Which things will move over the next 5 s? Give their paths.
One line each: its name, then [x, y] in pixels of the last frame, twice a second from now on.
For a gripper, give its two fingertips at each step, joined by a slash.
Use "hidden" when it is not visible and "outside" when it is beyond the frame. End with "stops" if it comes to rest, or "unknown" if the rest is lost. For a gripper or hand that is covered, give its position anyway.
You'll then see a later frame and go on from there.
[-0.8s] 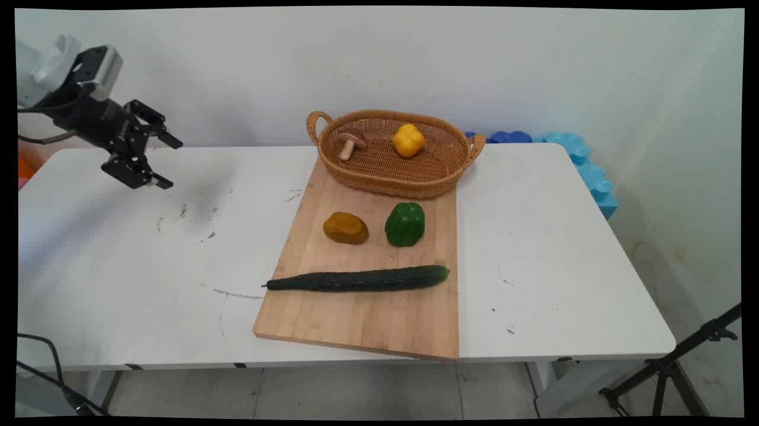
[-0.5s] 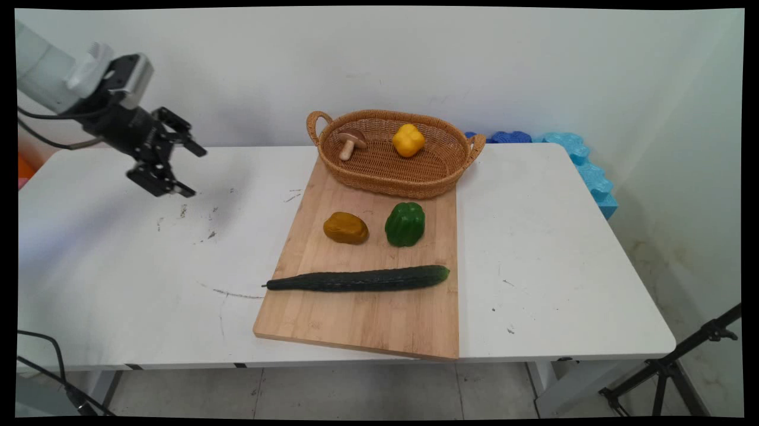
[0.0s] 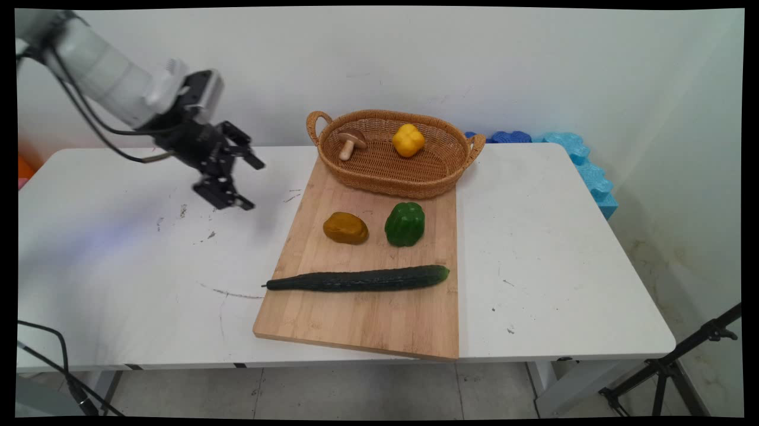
brown potato: [346, 228] [346, 228] [346, 228] [349, 227] [354, 222] [364, 207] [380, 181] [398, 150] [409, 149] [418, 156] [427, 163]
black robot gripper: [251, 207]/[262, 166] [310, 224]/[319, 183] [338, 236]/[346, 198] [350, 239]/[354, 208] [360, 236]/[360, 210] [371, 222]/[369, 196] [388, 197]/[383, 171] [409, 165]/[402, 141] [418, 162]/[411, 139] [426, 166]/[419, 144] [433, 170]/[426, 149]

